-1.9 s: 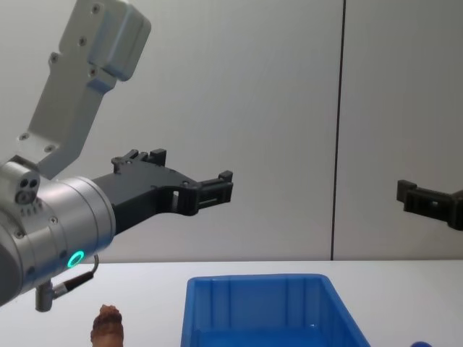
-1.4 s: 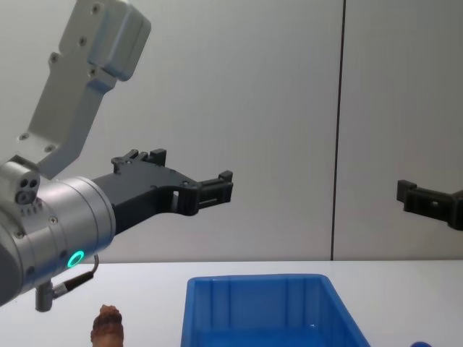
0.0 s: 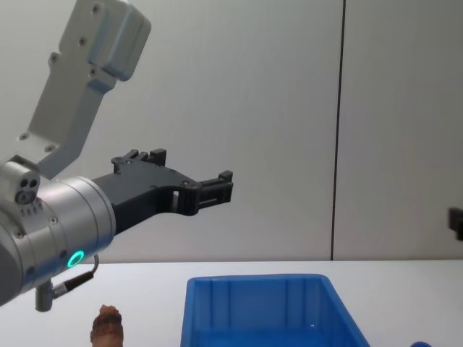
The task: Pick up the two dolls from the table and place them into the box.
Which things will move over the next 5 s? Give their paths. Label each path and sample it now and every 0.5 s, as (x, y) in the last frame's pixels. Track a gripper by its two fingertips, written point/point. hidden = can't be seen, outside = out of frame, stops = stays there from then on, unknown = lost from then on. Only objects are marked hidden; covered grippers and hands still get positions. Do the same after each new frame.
pink toy pig: hidden hidden hidden hidden hidden hidden hidden hidden (428, 225) (376, 226) (311, 228)
right gripper: (452, 218)/(462, 211) outside outside outside outside outside outside outside (412, 245)/(434, 239) (363, 245)/(383, 239) (300, 245)/(318, 239)

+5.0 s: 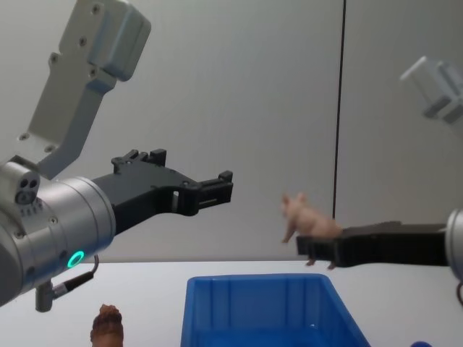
pink toy pig: (311, 228) (248, 344) hidden hidden hidden hidden hidden hidden hidden hidden hidden
blue toy duck: (421, 345) (421, 345) (421, 345) (421, 345) (421, 345) (421, 345) (421, 345) (421, 345) (420, 345) (418, 339) (416, 329)
right gripper: (300, 245)/(318, 239) (258, 272)/(296, 263) (258, 265)/(304, 256) (326, 256)/(377, 245) (388, 262)/(439, 252) (407, 301)/(450, 290) (426, 339)/(461, 329) (401, 346)/(454, 346) outside outside outside

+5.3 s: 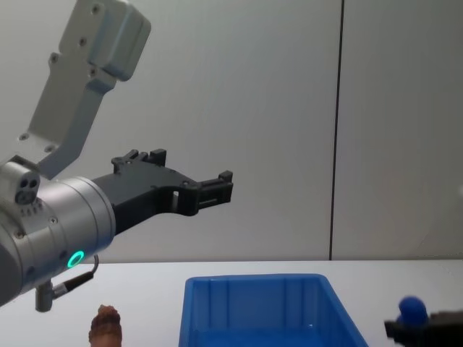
blue toy duck: (415, 323) (381, 247) (337, 213) (315, 244) (309, 338) (312, 342) stops
left gripper: (161, 155)/(227, 177) (161, 155)/(227, 177) (161, 155)/(227, 177) (161, 155)/(227, 177) (161, 155)/(227, 177) (161, 155)/(227, 177) (161, 155)/(227, 177) (154, 162)/(220, 183) (138, 177)/(204, 199) (109, 217)/(175, 238) outside
right gripper: (389, 329)/(419, 320) (357, 250)/(382, 244) (317, 218)/(341, 213) (293, 250)/(316, 247) (270, 286)/(315, 270) (276, 261)/(327, 249) (310, 221)/(361, 218) (369, 194)/(407, 198) (434, 185)/(447, 188) outside outside

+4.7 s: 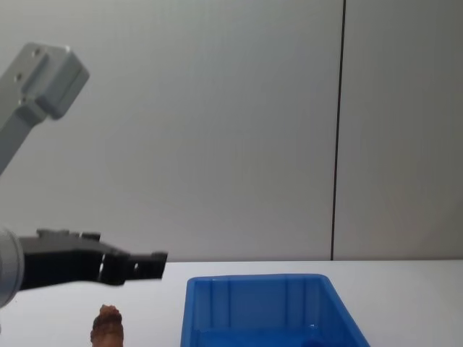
brown toy lion: (108, 330) (108, 330) (108, 330) (108, 330) (110, 329) (112, 328) (114, 314) (114, 279) (158, 210) (210, 187) (249, 240)
left gripper: (94, 240)/(161, 260) outside outside outside outside outside (112, 330)/(129, 331) (115, 287)/(132, 291) (161, 218)/(176, 220) (214, 196)/(230, 196) (240, 213)/(267, 208)

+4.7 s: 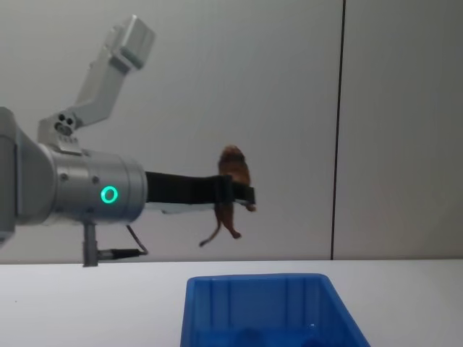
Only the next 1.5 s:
brown toy lion: (231, 187) (261, 275) (277, 330) (276, 332)
left gripper: (236, 197)/(252, 195) (243, 224)/(278, 217) (241, 232)/(290, 222) (231, 221)/(284, 210)

